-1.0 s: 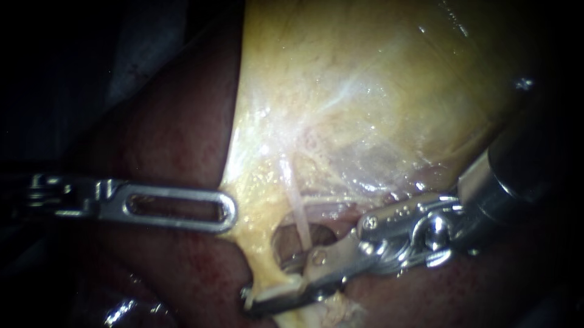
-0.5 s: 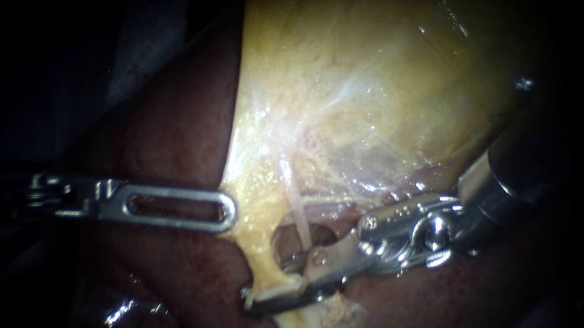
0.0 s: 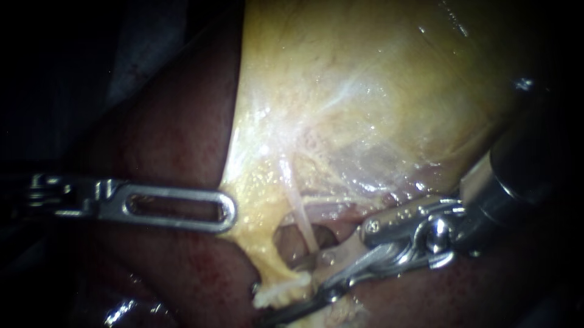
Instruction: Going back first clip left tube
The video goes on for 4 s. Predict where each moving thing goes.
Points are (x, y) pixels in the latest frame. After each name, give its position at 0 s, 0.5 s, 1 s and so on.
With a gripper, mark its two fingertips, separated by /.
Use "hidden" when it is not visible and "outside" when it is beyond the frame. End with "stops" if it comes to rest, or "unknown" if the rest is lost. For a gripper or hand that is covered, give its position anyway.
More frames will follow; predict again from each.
white surgical clip: (282, 291) (294, 282) (315, 273) (284, 285) (277, 295) (283, 288) (279, 287) (284, 287) (295, 289)
yellow gallbladder with tubes: (365, 108) (365, 108) (365, 108) (365, 108) (365, 108) (365, 108) (365, 107) (371, 107) (383, 107)
left gripper: (236, 212)/(232, 217) (235, 212)/(231, 217) (235, 211)/(230, 216) (235, 211)/(231, 216) (236, 211)/(232, 216) (236, 211)/(232, 216) (236, 209)/(231, 214) (246, 206)/(241, 211) (272, 206)/(267, 211)
right gripper: (255, 288)/(256, 322) (274, 270)/(272, 316) (296, 242)/(300, 296) (282, 246)/(286, 300) (255, 276)/(250, 323) (293, 248)/(291, 301) (332, 204)/(339, 258) (376, 160)/(384, 221) (392, 158)/(400, 217)

